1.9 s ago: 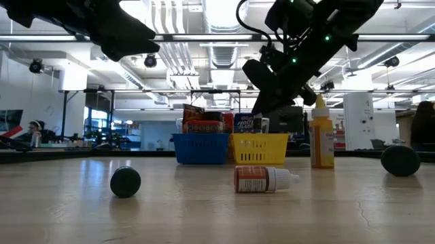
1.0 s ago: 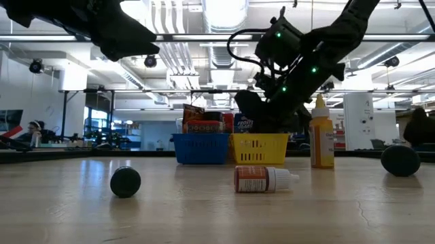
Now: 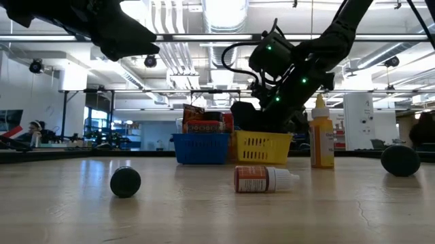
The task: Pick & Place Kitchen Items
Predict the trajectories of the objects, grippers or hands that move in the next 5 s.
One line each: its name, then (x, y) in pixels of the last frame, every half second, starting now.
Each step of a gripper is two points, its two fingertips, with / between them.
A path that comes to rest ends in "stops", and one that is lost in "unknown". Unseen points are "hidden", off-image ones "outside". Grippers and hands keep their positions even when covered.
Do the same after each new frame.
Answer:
robot's left gripper: (159, 50)/(156, 38) (159, 50)/(156, 38) (155, 57)/(150, 46) (127, 70)/(105, 55) (101, 75)/(55, 49) (106, 69)/(59, 43) (205, 103)/(187, 87) (243, 163)/(243, 168) (236, 173)/(243, 180) (241, 192)/(245, 209) (244, 195)/(247, 206)
robot's right gripper: (248, 143)/(253, 144) (242, 135)/(250, 136) (234, 88)/(239, 88) (246, 23)/(251, 28) (252, 14)/(255, 17) (283, 29)/(281, 37) (365, 72)/(358, 76) (394, 86)/(386, 87) (393, 86)/(386, 86) (378, 71)/(372, 71) (377, 71)/(374, 71)

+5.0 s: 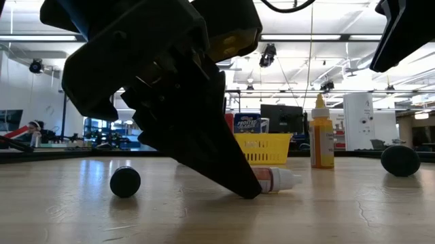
small red bottle with white cap: (267, 180) (266, 179) (264, 178) (257, 164) (229, 98) (201, 31) (199, 25) (196, 18) (203, 16) (210, 13) (215, 11)
robot's left gripper: (244, 195)/(247, 206) (250, 191)/(254, 198) (242, 179)/(245, 185) (244, 180)/(246, 184) (247, 162)/(250, 164) (198, 45)/(196, 34) (173, 27)/(167, 17) (192, 32)/(188, 23) (210, 24)/(208, 15) stops
robot's right gripper: (377, 71)/(374, 71) (377, 70)/(374, 71) (372, 68)/(369, 68) (371, 67)/(369, 68) (369, 61)/(367, 63) (289, 20)/(291, 25) outside/(224, 0) outside/(214, 7) outside/(217, 9) (220, 0)/(223, 13) (220, 1)/(223, 12)

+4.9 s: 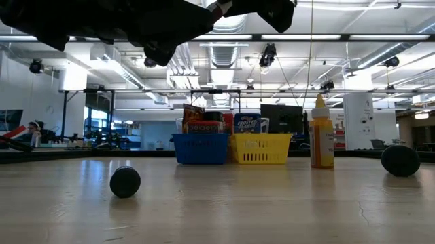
small red bottle with white cap: (215, 12) (215, 11) (215, 12) (215, 10) (216, 9) (225, 35) (235, 62) (244, 89) hidden hidden hidden
robot's left gripper: (212, 26)/(209, 18) (212, 26)/(209, 18) (212, 26)/(209, 18) (212, 24)/(209, 16) (212, 23)/(210, 14) (212, 23)/(209, 14) (193, 41)/(185, 24) (169, 44)/(163, 28) stops
robot's right gripper: (220, 1)/(223, 12) outside/(219, 7) outside/(220, 10) outside/(220, 8) outside/(221, 10) outside/(220, 9) (225, 20)/(227, 26) (243, 84)/(247, 86) (246, 116)/(250, 117) (244, 135)/(250, 136) (242, 144)/(247, 144)

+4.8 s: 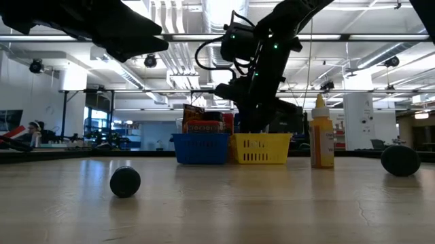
robot's left gripper: (167, 46)/(161, 31) (167, 47)/(160, 32) (167, 48)/(160, 33) (167, 48)/(160, 33) (161, 60)/(150, 46) (115, 75)/(62, 62) (127, 70)/(49, 56) (131, 68)/(54, 63) (119, 98)/(37, 99) (108, 139)/(24, 152) (136, 161)/(71, 173)
robot's right gripper: (242, 138)/(248, 139) (241, 149)/(246, 150) (239, 149)/(249, 150) (243, 139)/(254, 139) (232, 105)/(241, 106) (255, 69)/(262, 70) (255, 64)/(263, 65) (256, 63)/(262, 64) (256, 63)/(262, 64) (255, 62)/(264, 64) (261, 61)/(267, 62)

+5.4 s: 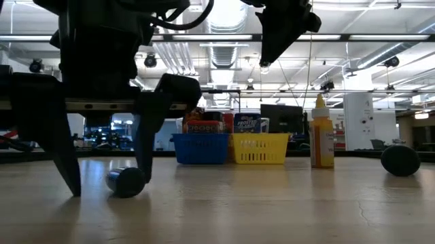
small green bottle with white cap: (126, 182) (126, 181) (127, 181) (127, 181) (127, 181) (128, 181) (141, 166) (196, 89) (146, 59) (123, 37) (174, 56)
robot's left gripper: (144, 187)/(77, 201) (145, 196)/(94, 206) (125, 218)/(78, 236) (121, 221)/(72, 240) (113, 226)/outside (112, 221)/(85, 230) (116, 193)/(95, 199) (193, 92)/(186, 95) (145, 63)/(139, 63) (119, 46)/(114, 38) (186, 47)/(187, 35)
robot's right gripper: (265, 61)/(270, 62) (266, 62)/(273, 63) (267, 62)/(272, 63) (268, 62)/(271, 63) (267, 62)/(272, 63) (268, 62)/(271, 63) (285, 60)/(289, 60) (308, 49)/(312, 49) (301, 47)/(304, 48) (255, 32)/(259, 34) outside

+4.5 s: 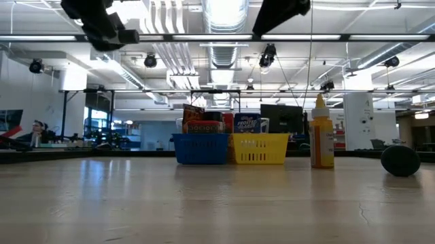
small green bottle with white cap: (123, 37) (174, 56) (226, 76) (229, 106) (250, 99) (252, 106) (248, 114) (243, 120) (243, 120) hidden hidden
robot's left gripper: (119, 46)/(114, 38) (186, 47)/(187, 35) (221, 80)/(222, 76) (225, 107)/(223, 109) (246, 93)/(240, 96) (253, 97)/(246, 100) (246, 107)/(239, 109) (244, 107)/(236, 109) (244, 106)/(236, 108) (238, 121)/(230, 122) (245, 121)/(237, 122)
robot's right gripper: (255, 32)/(259, 34) outside (323, 26)/(327, 25) (343, 33)/(346, 33) (349, 37)/(352, 36) (354, 42)/(358, 41) (357, 41)/(359, 41) (354, 41)/(357, 40) (353, 39)/(355, 39) (349, 35)/(352, 35) (348, 34)/(351, 34)

